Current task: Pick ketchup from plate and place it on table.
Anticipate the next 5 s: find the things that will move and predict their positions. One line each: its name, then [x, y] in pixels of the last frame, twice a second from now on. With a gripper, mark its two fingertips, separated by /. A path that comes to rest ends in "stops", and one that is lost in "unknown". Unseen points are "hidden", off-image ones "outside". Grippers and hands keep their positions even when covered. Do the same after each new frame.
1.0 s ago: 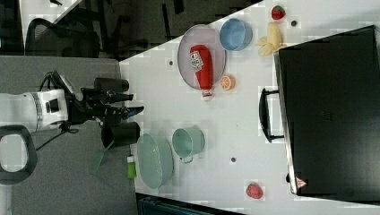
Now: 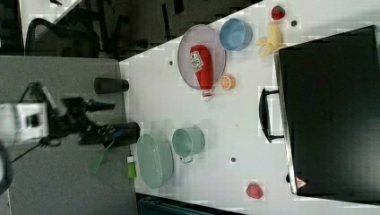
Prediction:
red ketchup bottle: [202, 69] [202, 69] [202, 69] [202, 69] [202, 68] [201, 68] [192, 67] [164, 74] [141, 86] [176, 105] [211, 125]
black robot gripper: [115, 106]/[122, 132] [154, 97]/[160, 109] [193, 87]/[198, 87] [202, 75]/[208, 74] [204, 72]/[209, 71] [205, 69]/[209, 68] [198, 69]/[202, 67] [171, 77]/[176, 75] [148, 89]/[154, 87] [182, 108]/[188, 107] [216, 128]/[221, 128]

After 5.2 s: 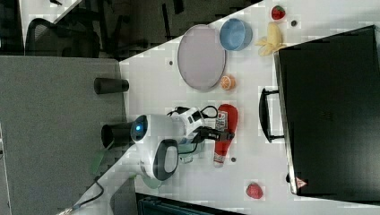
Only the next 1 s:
black robot gripper: [229, 136]/[234, 136] [210, 134]/[215, 133] [195, 132]/[200, 131]

